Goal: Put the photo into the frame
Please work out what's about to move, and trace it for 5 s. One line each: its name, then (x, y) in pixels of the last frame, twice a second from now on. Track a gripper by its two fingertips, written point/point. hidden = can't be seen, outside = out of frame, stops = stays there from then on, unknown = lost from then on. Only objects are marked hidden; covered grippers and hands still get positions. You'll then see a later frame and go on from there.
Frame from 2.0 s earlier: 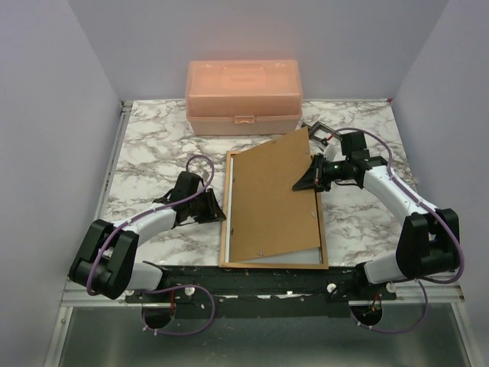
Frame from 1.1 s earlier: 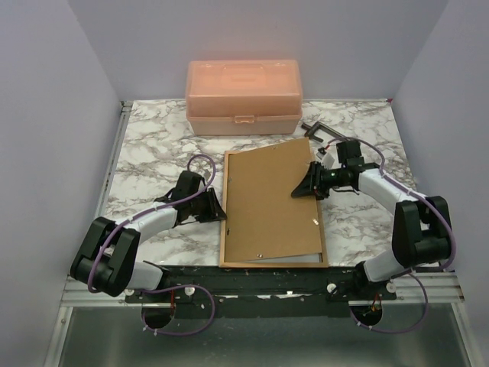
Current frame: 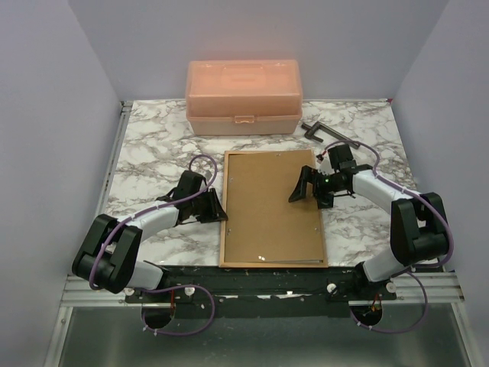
robot's left gripper: (221, 218)/(226, 216) (222, 218)/(227, 216) (222, 218)/(227, 216) (222, 218)/(227, 216) (222, 218)/(227, 216) (222, 217)/(232, 214) (222, 218)/(234, 216) (217, 218)/(232, 216) (207, 227)/(229, 226) (211, 233)/(228, 233) (216, 231)/(222, 231)
robot's right gripper: (290, 200)/(308, 207) (289, 204)/(310, 209) (291, 206)/(314, 210) (293, 203)/(316, 206) (292, 198)/(316, 202) (308, 195)/(331, 202) (302, 204)/(325, 211) (294, 204)/(316, 212) stops

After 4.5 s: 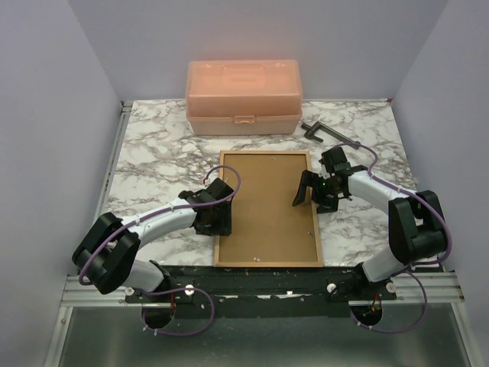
wooden picture frame: (267, 209) (266, 208) (265, 208) (262, 208) (252, 206) (252, 206) (252, 206) (253, 206) (253, 206) (260, 211) (270, 221)
brown backing board: (267, 209) (266, 208) (265, 208) (262, 208) (252, 206) (252, 206) (252, 206) (253, 206) (253, 206) (260, 211) (270, 221)
robot's left gripper: (211, 233)/(228, 233) (216, 231)/(222, 231) (214, 231)/(223, 230) (207, 227)/(225, 224) (201, 226)/(219, 222) (201, 226)/(219, 222) (201, 226)/(219, 222) (202, 226)/(219, 222) (202, 226)/(219, 222) (213, 228)/(229, 226) (221, 246)/(238, 245)
robot's right gripper: (294, 204)/(316, 211) (294, 204)/(315, 211) (294, 204)/(315, 211) (287, 204)/(308, 211) (280, 207)/(302, 211) (285, 227)/(308, 228) (290, 231)/(307, 231) (301, 231)/(301, 231) (285, 215)/(310, 217) (286, 215)/(310, 218) (296, 229)/(321, 232)

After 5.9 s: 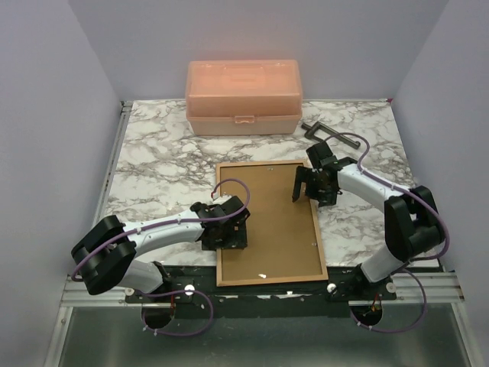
robot's left gripper: (217, 248)/(243, 246) (217, 248)/(242, 246) (217, 248)/(242, 246) (217, 248)/(242, 245) (203, 223)/(226, 214) (207, 216)/(229, 207) (218, 213)/(238, 205) (217, 218)/(239, 210) (214, 206)/(235, 199) (216, 204)/(229, 199) (217, 200)/(223, 197)
robot's right gripper: (295, 200)/(319, 205) (300, 189)/(319, 194) (306, 189)/(312, 190) (307, 189)/(312, 190) (302, 187)/(316, 191) (296, 184)/(317, 191) (292, 194)/(313, 201) (294, 200)/(315, 208) stops

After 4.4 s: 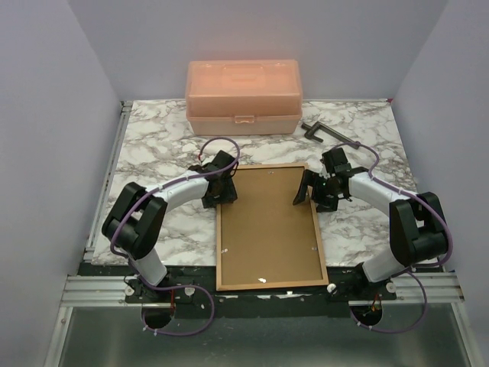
wooden picture frame: (267, 226) (267, 225) (267, 224) (267, 224) (264, 223) (259, 220) (259, 215) (258, 211) (258, 211) (252, 213) (251, 209)
brown backing board: (267, 226) (267, 225) (267, 224) (267, 224) (264, 223) (259, 220) (259, 215) (258, 211) (258, 211) (252, 213) (251, 209)
robot's left gripper: (214, 204)/(230, 200) (218, 199)/(222, 198) (212, 199)/(228, 195) (218, 193)/(222, 192) (214, 195)/(221, 194) (204, 215)/(219, 211) (213, 233)/(230, 226) (210, 228)/(228, 222) (201, 196)/(224, 191) (194, 202)/(217, 196) (181, 213)/(204, 204)
robot's right gripper: (295, 203)/(316, 210) (295, 203)/(316, 210) (295, 203)/(316, 210) (294, 203)/(315, 210) (292, 201)/(313, 209) (273, 182)/(293, 189) (265, 169)/(287, 172) (292, 186)/(315, 194) (306, 225)/(327, 234) (313, 228)/(315, 229) (314, 208)/(317, 208)

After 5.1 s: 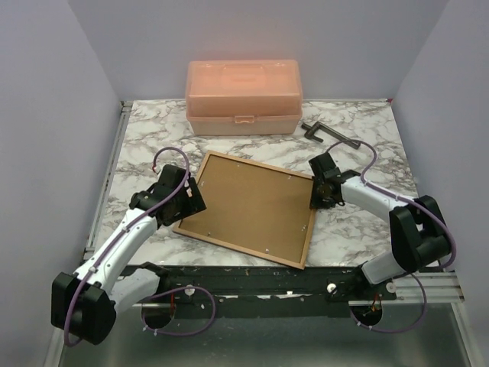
robot's left gripper: (179, 216)/(202, 207) (172, 224)/(195, 214) (178, 223)/(201, 215) (185, 229)/(206, 222) (191, 241)/(211, 233) (192, 244)/(213, 235) stops
robot's right gripper: (314, 206)/(317, 206) (303, 199)/(322, 203) (293, 206)/(315, 213) (293, 201)/(315, 207) (295, 200)/(319, 204) (300, 209)/(324, 213) (299, 212)/(323, 217) (297, 207)/(322, 211) (306, 207)/(328, 213) (316, 206)/(327, 210) (322, 207)/(325, 208)

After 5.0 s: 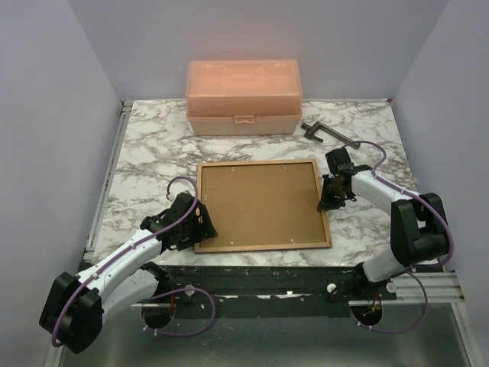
wooden picture frame: (261, 206) (261, 205) (264, 205) (267, 207) (270, 209) (270, 209) (269, 209) (270, 208) (268, 208) (268, 211) (257, 206)
brown backing board: (261, 206) (261, 205) (264, 205) (267, 207) (270, 209) (270, 209) (269, 209) (270, 208) (268, 208) (268, 211) (257, 206)
robot's left gripper: (196, 243)/(217, 235) (196, 243)/(217, 234) (203, 242)/(225, 235) (216, 255)/(239, 250) (207, 245)/(232, 236) (199, 223)/(222, 213) (201, 211)/(218, 204) (208, 205)/(209, 205) (203, 209)/(218, 202) (205, 219)/(220, 212) (198, 216)/(214, 210)
robot's right gripper: (322, 207)/(325, 208) (309, 200)/(330, 207) (309, 197)/(329, 206) (316, 196)/(337, 205) (314, 197)/(335, 206) (313, 198)/(334, 207) (312, 199)/(333, 208) (312, 199)/(333, 208) (311, 200)/(332, 209) (311, 201)/(331, 210) (304, 199)/(323, 209)

